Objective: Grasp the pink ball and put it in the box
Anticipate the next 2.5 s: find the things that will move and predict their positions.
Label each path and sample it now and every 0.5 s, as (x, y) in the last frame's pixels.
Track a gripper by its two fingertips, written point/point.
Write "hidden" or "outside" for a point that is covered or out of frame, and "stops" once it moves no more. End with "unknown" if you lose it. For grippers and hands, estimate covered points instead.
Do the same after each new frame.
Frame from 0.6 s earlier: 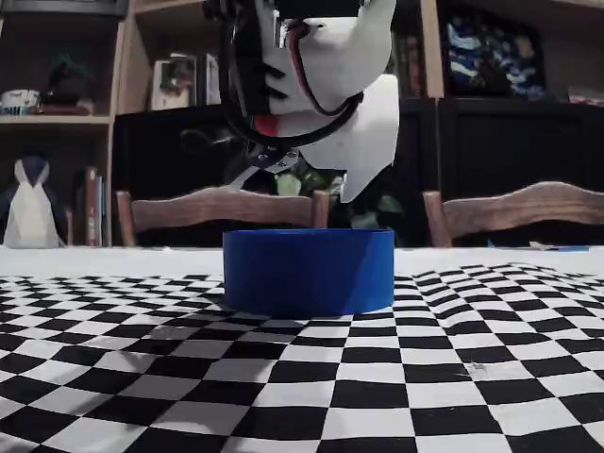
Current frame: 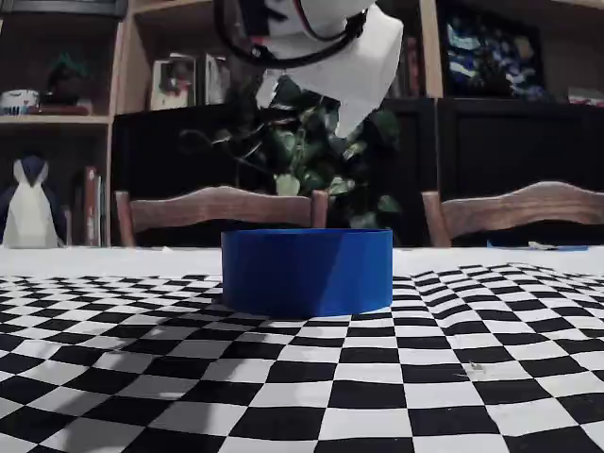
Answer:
white robot gripper: (261, 106)/(340, 136) (289, 127)/(342, 152) (317, 148)/(344, 169) (332, 177)/(346, 197) (337, 212)/(348, 233) (342, 246)/(351, 268)

